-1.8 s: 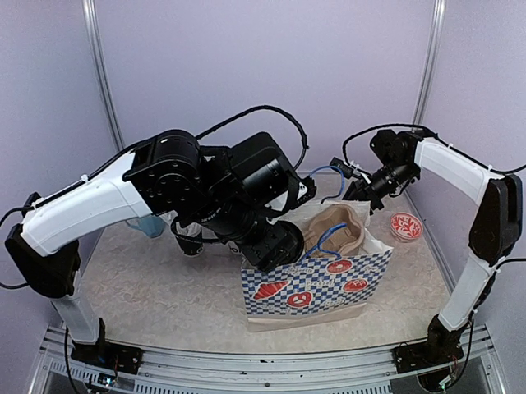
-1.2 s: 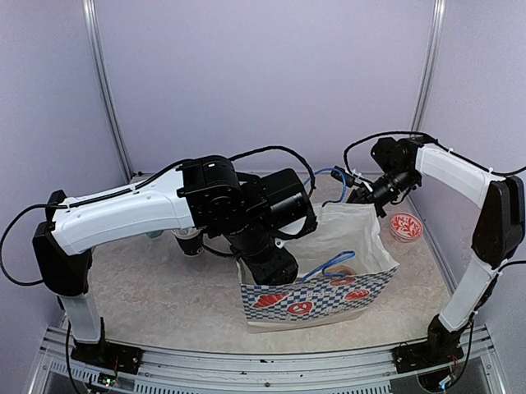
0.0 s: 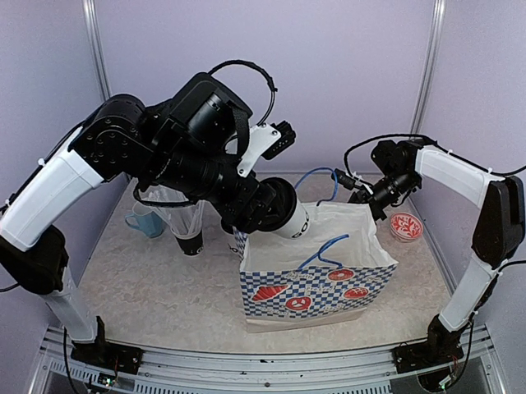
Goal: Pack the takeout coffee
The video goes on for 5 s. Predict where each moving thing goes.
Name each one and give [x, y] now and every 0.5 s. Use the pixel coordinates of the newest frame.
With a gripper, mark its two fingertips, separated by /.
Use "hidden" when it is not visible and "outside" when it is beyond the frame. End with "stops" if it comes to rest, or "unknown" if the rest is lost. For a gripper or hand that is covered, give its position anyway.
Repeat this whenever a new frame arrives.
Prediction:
white coffee cup with black lid: [284, 210] [274, 207] [246, 220] [198, 239] [192, 286] [199, 299] [199, 299] [200, 299] [200, 298] [195, 252] [196, 206]
robot's left gripper: [257, 192]/[282, 216] [243, 189]/[269, 213] [224, 185]/[251, 208] [155, 206]/[182, 211] [178, 278]/[204, 290] [183, 278]/[217, 294] [182, 281]/[211, 295] [186, 283]/[212, 297] [187, 281]/[211, 294] [171, 238]/[200, 245] [164, 198]/[193, 198]
robot's right gripper: [342, 228]/[341, 222] [342, 223]/[341, 217] [345, 209]/[343, 200] [345, 208]/[343, 199] [344, 213]/[342, 205] [345, 219]/[342, 210] [345, 218]/[343, 209] [345, 220]/[343, 211] [345, 220]/[343, 211] [350, 195]/[348, 183] [347, 203]/[342, 187]

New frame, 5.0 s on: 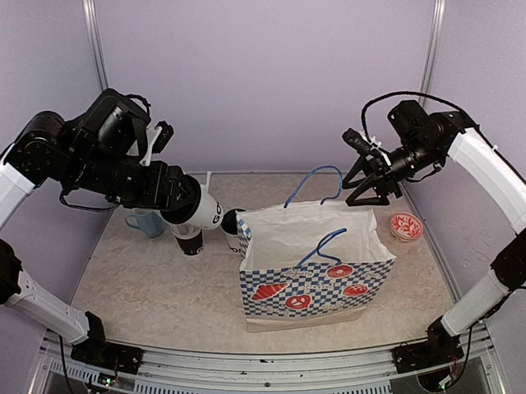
blue checkered paper bag: [313, 265] [313, 263] [320, 258] [324, 261] [325, 270] [320, 302] [321, 300] [324, 297] [324, 296] [321, 292] [319, 285]
brown cardboard cup carrier: hidden hidden [318, 280] [319, 273] [319, 272] [322, 291] [321, 291] [324, 290] [325, 292] [323, 295] [322, 295]
white coffee cup with black lid: [196, 205] [222, 163] [305, 213] hidden hidden hidden hidden hidden hidden hidden hidden
robot's left gripper: [164, 198]/[193, 198] [184, 158]/[212, 158] [274, 198]/[305, 217] [286, 250]/[306, 285] [288, 278]/[304, 315] [284, 286]/[296, 321] [288, 282]/[298, 317] [297, 281]/[303, 314] [297, 279]/[301, 311] [292, 286]/[298, 317] [289, 286]/[299, 316]
robot's right gripper: [347, 203]/[342, 187] [318, 199]/[318, 197] [330, 195]/[330, 195] [334, 206]/[333, 204] [354, 172]/[346, 155] [320, 194]/[320, 186] [322, 226]/[322, 220] [320, 245]/[320, 241] [318, 259]/[317, 255] [318, 261]/[316, 257] [332, 249]/[331, 245]

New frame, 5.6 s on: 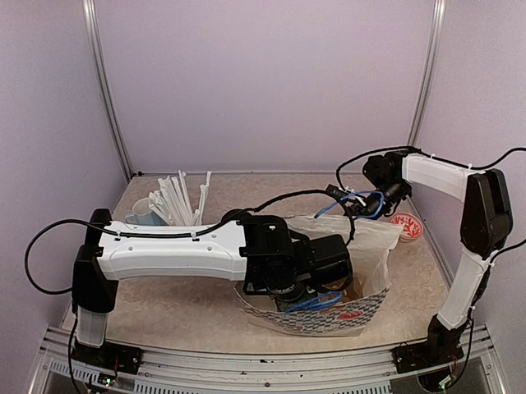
robot's left gripper: [289, 285]/[303, 312] [290, 278]/[307, 306] [289, 267]/[312, 303] [292, 222]/[322, 260] [234, 153]/[279, 177] [214, 177]/[246, 190] [219, 204]/[249, 218] [221, 211]/[248, 222] [226, 213]/[253, 223] [223, 216]/[249, 226] [227, 220]/[249, 228]
robot's right gripper: [339, 241]/[338, 235] [341, 242]/[340, 237] [343, 239]/[342, 234] [347, 223]/[346, 218] [353, 201]/[353, 192] [351, 201]/[351, 192] [354, 199]/[353, 190] [354, 202]/[353, 193] stops

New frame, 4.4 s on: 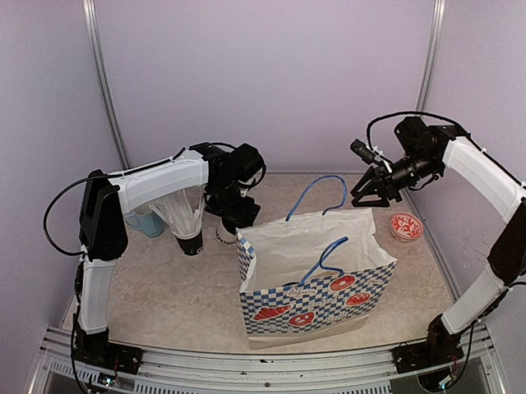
blue checkered paper bag: [312, 277] [312, 277] [312, 277] [312, 277] [312, 277] [332, 264] [356, 252] [362, 249] stops
white coffee cup with black lid: [233, 228] [237, 235] [239, 235] [246, 232] [247, 229] [248, 213] [245, 199] [241, 193] [239, 191] [236, 187] [233, 185]
robot's left gripper: [223, 216]/[250, 226] [228, 220]/[249, 228] [222, 215]/[249, 232] [237, 225]/[260, 245] [239, 224]/[260, 245] [242, 205]/[266, 227] [241, 166]/[267, 185] [238, 186]/[263, 198] [239, 188]/[263, 200] [232, 169]/[258, 179] [228, 175]/[253, 182]
robot's right gripper: [354, 203]/[353, 194] [354, 203]/[353, 195] [354, 202]/[353, 194] [358, 186]/[353, 174] [342, 220]/[338, 210] [350, 201]/[350, 201] [384, 187]/[384, 184] [381, 187]/[382, 179] stops

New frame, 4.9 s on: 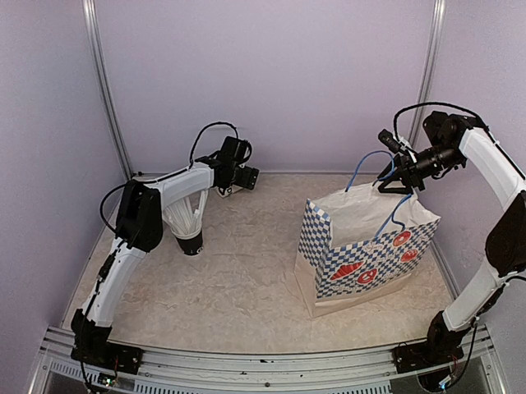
white coffee cup with black lid: [233, 185] [234, 185] [240, 188] [243, 196] [244, 203] [247, 209] [259, 210] [267, 173] [280, 152] [289, 162] [295, 170]
robot's left gripper: [227, 171]/[252, 179] [231, 177]/[256, 183] [240, 194]/[265, 200] [240, 150]/[267, 158] [237, 188]/[258, 206] [237, 203]/[255, 224] [241, 214]/[256, 232] [250, 187]/[266, 199] [265, 162]/[281, 180] [274, 168]/[289, 192] [279, 175]/[293, 201]
robot's right gripper: [380, 190]/[380, 180] [379, 190]/[379, 180] [378, 190]/[378, 180] [377, 191]/[377, 181] [375, 191]/[374, 182] [374, 192]/[374, 183] [373, 195]/[373, 186] [380, 166]/[380, 152] [350, 153]/[345, 134] [324, 167]/[313, 143] [322, 165]/[312, 143]

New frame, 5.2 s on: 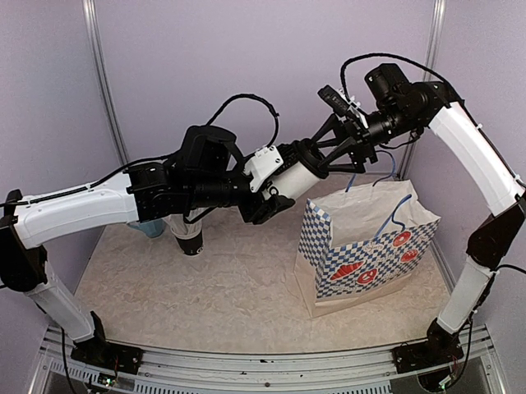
blue checkered paper bag: [362, 249] [362, 249] [362, 249] [362, 249] [358, 247] [348, 244] [326, 237] [326, 237] [328, 236] [326, 234] [330, 241]
white coffee cup with black lid: [297, 172] [301, 167] [327, 141] [366, 115] [378, 121] [381, 134] [385, 150] [368, 179] [348, 199] [347, 211] [356, 244]
robot's left gripper: [279, 177]/[293, 203] [277, 176]/[293, 206] [278, 147]/[306, 178] [330, 186]/[348, 204] [329, 200]/[334, 205] [305, 196]/[305, 196] [292, 190]/[292, 190] [296, 192]/[297, 192] [298, 187]/[298, 187] [299, 179]/[305, 190] [275, 134]/[298, 163]
robot's right gripper: [319, 168]/[310, 147] [317, 169]/[310, 150] [348, 128]/[349, 114] [388, 114]/[398, 99] [396, 119]/[406, 103] [403, 139]/[409, 117] [407, 155]/[412, 131] [383, 180]/[383, 158] [360, 201]/[359, 176] [356, 218]/[352, 192] [365, 247]/[357, 218]

